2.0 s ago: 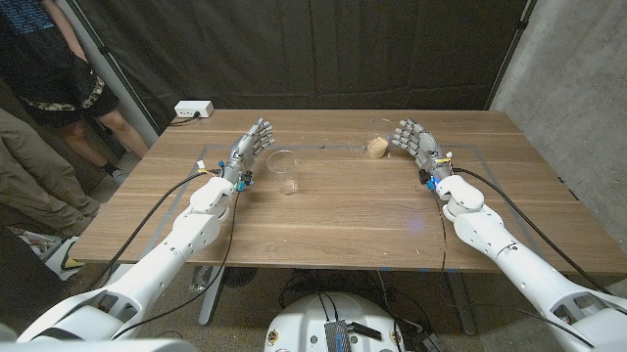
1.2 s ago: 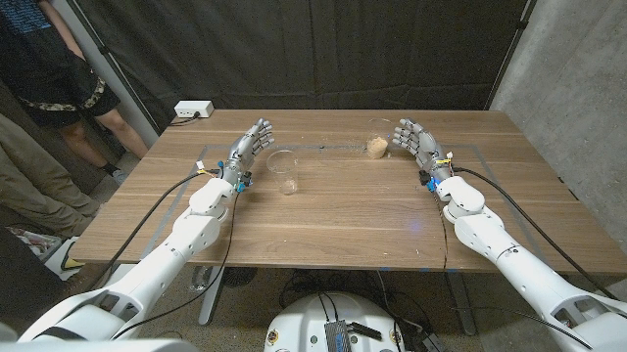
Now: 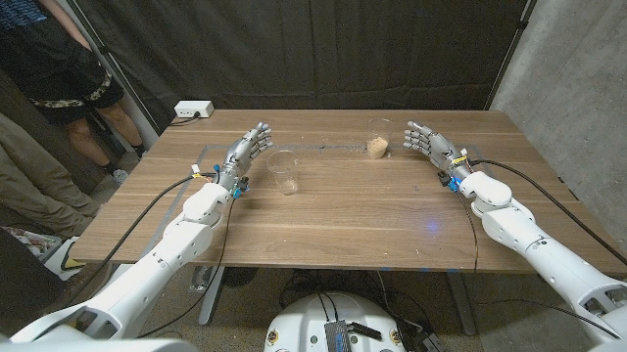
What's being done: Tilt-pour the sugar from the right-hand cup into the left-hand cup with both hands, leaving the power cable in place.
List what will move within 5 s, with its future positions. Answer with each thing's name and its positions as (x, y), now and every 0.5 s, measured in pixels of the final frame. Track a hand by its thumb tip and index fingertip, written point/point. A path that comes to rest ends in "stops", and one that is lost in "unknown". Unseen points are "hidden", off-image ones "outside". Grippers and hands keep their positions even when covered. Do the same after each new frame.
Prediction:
right robot hand: (413, 123)/(408, 124) (417, 125)/(412, 126) (426, 123)/(422, 125) (427, 119)/(424, 122) (425, 119)/(422, 124) (423, 126)/(430, 119) (421, 131)/(431, 121) (417, 137)/(429, 123) (413, 141)/(426, 126) (408, 144)/(421, 127) (404, 144)/(416, 128)

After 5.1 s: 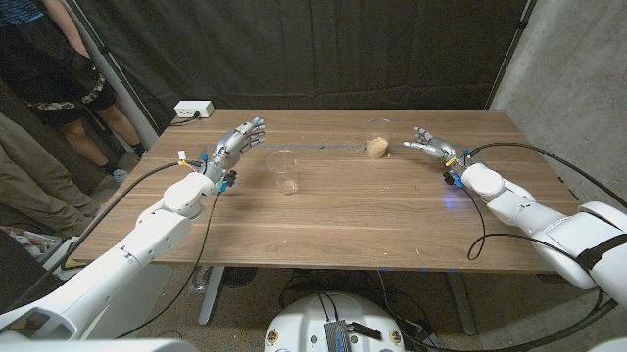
right robot hand: (404, 144)/(415, 128) (399, 145)/(410, 129) (395, 146)/(406, 129) (390, 145)/(401, 129) (386, 143)/(398, 128) (383, 143)/(394, 129) (380, 144)/(391, 130) (377, 143)/(388, 129) (374, 141)/(384, 128) (371, 139)/(381, 127) (368, 138)/(379, 126)

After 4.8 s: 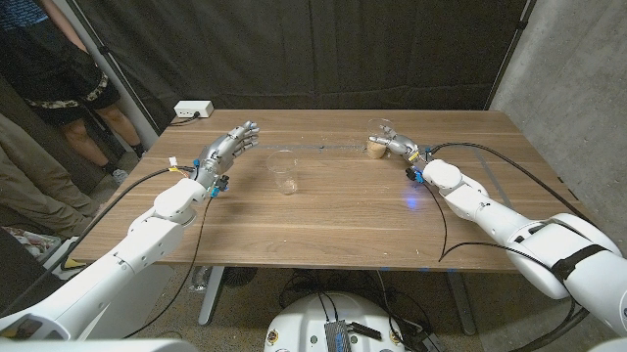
clear plastic cup with sugar: (378, 139) (377, 139) (376, 139) (378, 138) (380, 139) (382, 137) (384, 135) (386, 132) (389, 129) (392, 127) (397, 125)
right robot hand: (369, 139)/(380, 126) (366, 138)/(378, 126) (366, 138)/(378, 127) (369, 138)/(379, 128) (371, 139)/(380, 128) (373, 136)/(381, 126) (376, 134)/(382, 124) (378, 131)/(384, 121) (382, 128)/(387, 119) (385, 124)/(390, 117) (390, 121)/(396, 115)

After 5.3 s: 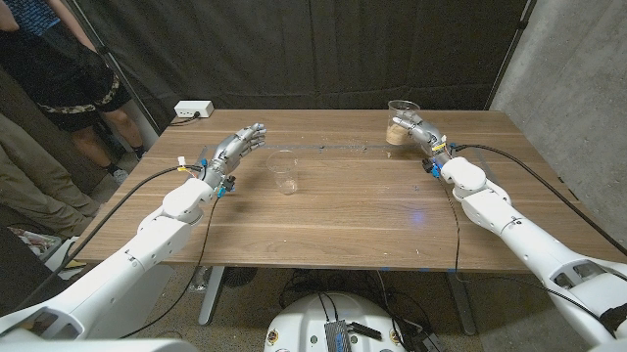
clear plastic cup with sugar: (400, 123) (404, 121) (407, 118) stops
left robot hand: (257, 124)/(263, 126) (258, 125)/(264, 126) (258, 125)/(265, 126) (260, 126)/(266, 127) (260, 128)/(266, 128) (259, 135)/(266, 134) (257, 138)/(263, 138) (249, 140)/(257, 140) (244, 144)/(251, 141) (245, 147)/(250, 141) (248, 150)/(254, 143)
right robot hand: (393, 119)/(399, 114) (397, 117)/(403, 113) (401, 113)/(406, 109) stops

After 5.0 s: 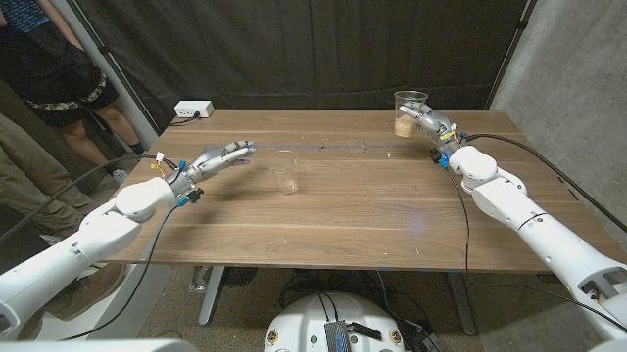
clear plastic cup with sugar: (408, 114) (405, 116) (405, 115) (407, 115) (409, 115) (410, 115) (415, 116) (420, 117) (424, 118) stops
left robot hand: (248, 151)/(254, 143) (245, 158)/(252, 148) (251, 166)/(256, 152) (258, 171)/(263, 155) (264, 173)/(269, 156) (268, 176)/(274, 157) (275, 177)/(280, 158) (281, 178)/(287, 158) (287, 179)/(292, 158) (293, 179)/(297, 158) (296, 181)/(299, 161)
right robot hand: (400, 108)/(406, 104) (397, 110)/(403, 106) (397, 110)/(403, 105) (398, 110)/(405, 104) (400, 110)/(407, 104) (402, 110)/(409, 104) (407, 111)/(414, 104) (411, 111)/(418, 105) (415, 112)/(422, 106) stops

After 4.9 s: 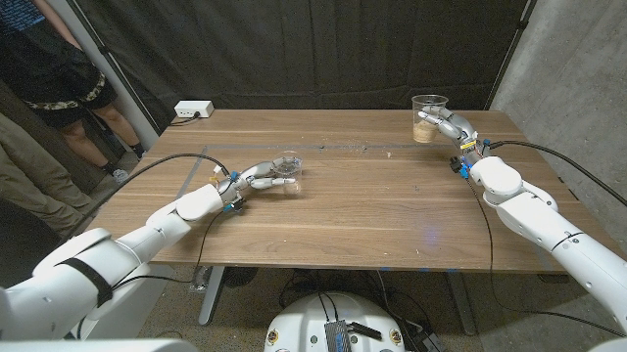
empty clear plastic cup: (289, 173) (291, 173) (294, 172) (296, 166) (295, 161) (296, 156) (295, 150) (295, 143) (294, 132) (294, 125) (294, 122)
left robot hand: (295, 181)/(299, 160) (298, 182)/(301, 162) (301, 182)/(304, 162) (302, 174)/(304, 156) (302, 170)/(304, 152) (303, 163)/(305, 148) (303, 156)/(303, 141) (303, 148)/(302, 134) (303, 137)/(303, 124) (304, 129)/(303, 118) (304, 125)/(303, 114)
right robot hand: (418, 113)/(425, 108) (420, 114)/(427, 108) (421, 114)/(427, 109) (422, 114)/(428, 109) (423, 114)/(430, 108) (426, 113)/(432, 108) (427, 112)/(433, 106) (428, 110)/(434, 104) (427, 108)/(434, 103) (430, 108)/(436, 103) (432, 110)/(438, 104)

